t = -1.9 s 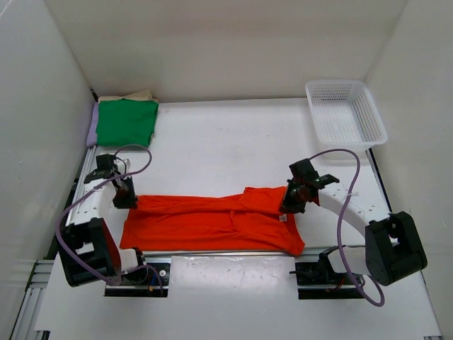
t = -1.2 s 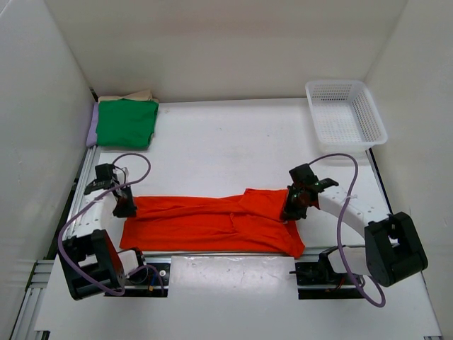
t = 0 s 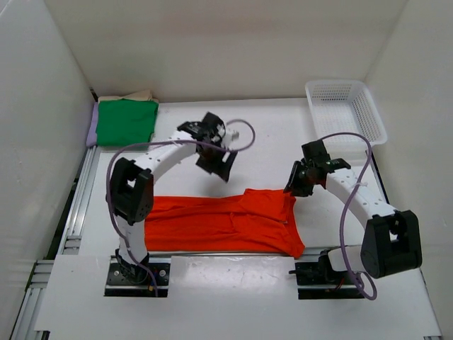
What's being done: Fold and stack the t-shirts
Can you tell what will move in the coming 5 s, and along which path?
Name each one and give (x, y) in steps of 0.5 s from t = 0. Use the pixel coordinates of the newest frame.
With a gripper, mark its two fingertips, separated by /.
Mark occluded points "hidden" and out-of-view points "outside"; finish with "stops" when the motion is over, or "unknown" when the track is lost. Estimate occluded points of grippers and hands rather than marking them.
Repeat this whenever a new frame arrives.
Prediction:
robot's left gripper: (211, 172)/(228, 180) (184, 181)/(202, 190) (139, 206)/(157, 208) (135, 207)/(153, 207) (135, 207)/(154, 207) (134, 206)/(154, 207) (127, 202)/(151, 202) (127, 212)/(150, 213) (121, 208)/(146, 209) (164, 163)/(185, 170) (220, 199)/(234, 212)
robot's right gripper: (284, 191)/(290, 193) (277, 200)/(277, 200) (212, 183)/(212, 183) (195, 198)/(195, 198) (195, 211)/(195, 211) (202, 227)/(202, 227) (204, 207)/(204, 207) (227, 215)/(227, 215) (228, 197)/(230, 197) (281, 207)/(289, 210) (284, 211)/(287, 213)

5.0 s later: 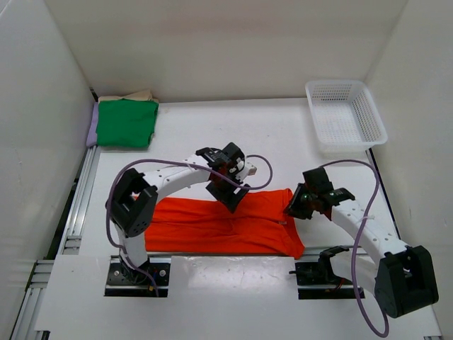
orange-red t-shirt: (214, 224) (214, 224) (213, 220) (205, 197) (202, 193) (203, 191) (213, 164) (213, 164) (213, 164) (219, 168) (228, 174)
robot's left gripper: (219, 199)/(233, 212) (179, 181)/(198, 191) (122, 209)/(144, 210) (117, 206)/(141, 202) (110, 204)/(135, 198) (99, 196)/(124, 189) (87, 166)/(114, 158) (107, 183)/(134, 179) (123, 207)/(149, 208) (147, 200)/(162, 203) (190, 198)/(202, 207)
robot's right gripper: (284, 210)/(288, 212) (286, 199)/(288, 200) (283, 211)/(283, 211) (261, 149)/(261, 149) (259, 140)/(259, 140) (258, 174)/(258, 174) (252, 107)/(254, 110) (230, 158)/(238, 161) (217, 219)/(227, 222) (233, 227)/(233, 227) (250, 233)/(257, 235)

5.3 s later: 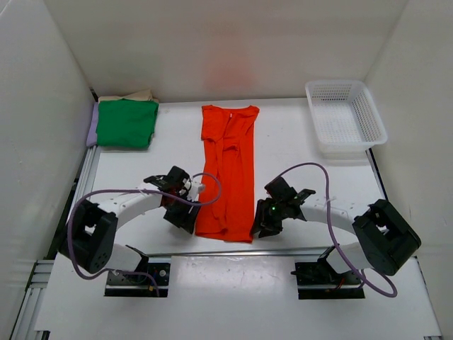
orange-red t-shirt: (228, 174) (228, 174) (228, 170) (227, 160) (227, 153) (227, 150) (226, 148) (226, 148) (226, 147) (224, 142) (222, 137)
robot's left gripper: (180, 225)/(193, 232) (197, 226)/(206, 232) (202, 230)/(203, 231) (204, 220)/(205, 220) (201, 166)/(202, 166) (201, 156)/(202, 156) (186, 144)/(202, 146) (213, 150)/(223, 155) (220, 164)/(230, 168) (214, 146)/(225, 151) (192, 121)/(212, 126)
robot's right gripper: (250, 233)/(258, 235) (247, 234)/(255, 236) (246, 239)/(254, 241) (247, 226)/(247, 226) (253, 167)/(253, 167) (253, 152)/(253, 152) (256, 141)/(263, 145) (247, 166)/(247, 166) (241, 187)/(241, 187) (243, 189)/(243, 189) (244, 190)/(244, 190)

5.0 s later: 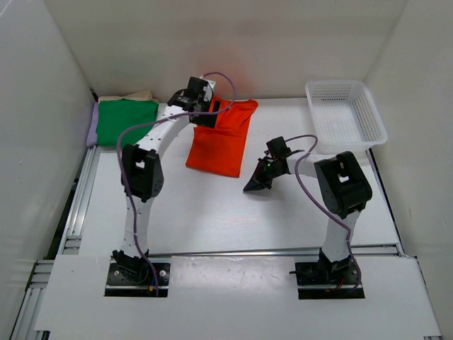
orange-red t-shirt: (222, 137) (222, 137) (222, 137) (222, 137) (221, 141) (219, 152) (217, 161) (217, 161) (217, 168) (223, 192) (225, 195)
robot's left gripper: (191, 119)/(212, 125) (173, 151)/(186, 153) (181, 167)/(195, 167) (187, 164)/(190, 164) (185, 174)/(185, 174) (176, 205)/(188, 207) (185, 203)/(196, 203) (194, 201)/(195, 201) (182, 203)/(183, 203) (176, 195)/(177, 196) (188, 187)/(189, 187)
robot's right gripper: (244, 189)/(244, 189) (236, 171)/(242, 176) (236, 171)/(241, 175) (237, 173)/(239, 174) (245, 180)/(245, 180) (249, 200)/(253, 203) (246, 198)/(253, 201) (248, 197)/(248, 197) (250, 195)/(250, 195) (256, 203)/(256, 203) (260, 192)/(260, 192)

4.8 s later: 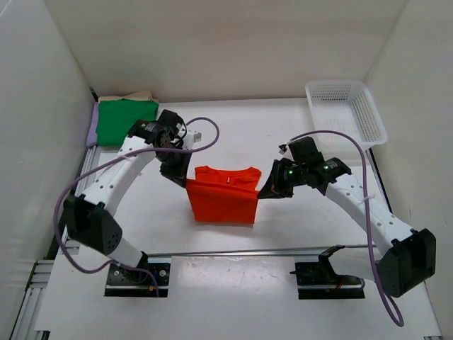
orange-red t-shirt: (224, 195) (226, 195) (226, 190) (225, 185) (225, 185) (225, 183) (224, 180) (226, 181) (226, 181) (224, 182) (224, 185)
robot's left gripper: (184, 185)/(185, 185) (189, 181)/(190, 180) (191, 171)/(192, 171) (184, 162)/(194, 160) (196, 157)/(199, 158) (200, 163)/(207, 163) (187, 162)/(193, 163) (194, 201)/(202, 204) (204, 202)/(205, 203) (194, 199)/(195, 199) (182, 202)/(191, 202)
robot's right gripper: (258, 195)/(258, 195) (261, 188)/(261, 188) (256, 168)/(256, 168) (253, 152)/(257, 155) (245, 155)/(245, 155) (246, 163)/(246, 163) (248, 153)/(251, 155) (249, 191)/(257, 195) (252, 201)/(255, 202) (252, 204)/(252, 204) (252, 209)/(257, 210)

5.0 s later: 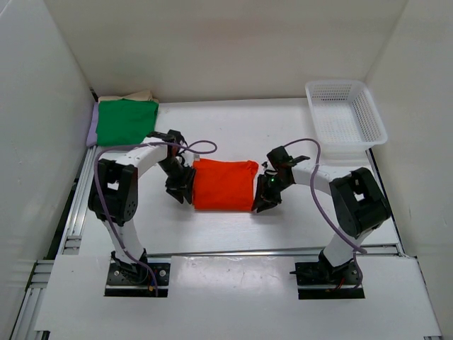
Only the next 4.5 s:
orange-red t-shirt: (224, 185) (223, 185) (223, 185) (222, 185) (220, 183) (210, 174) (184, 154) (161, 126) (141, 120) (131, 119)
robot's left gripper: (182, 202)/(191, 202) (194, 185)/(199, 186) (191, 187)/(201, 189) (184, 189)/(203, 190) (205, 198)/(211, 195) (184, 179)/(187, 178) (158, 156)/(161, 156) (138, 117)/(141, 117) (117, 112)/(120, 112) (95, 117)/(106, 116)
robot's right gripper: (252, 209)/(257, 210) (244, 183)/(244, 183) (244, 192)/(244, 192) (248, 191)/(255, 193) (242, 194)/(247, 196) (252, 192)/(257, 194) (257, 190)/(263, 192) (260, 192)/(266, 195) stops

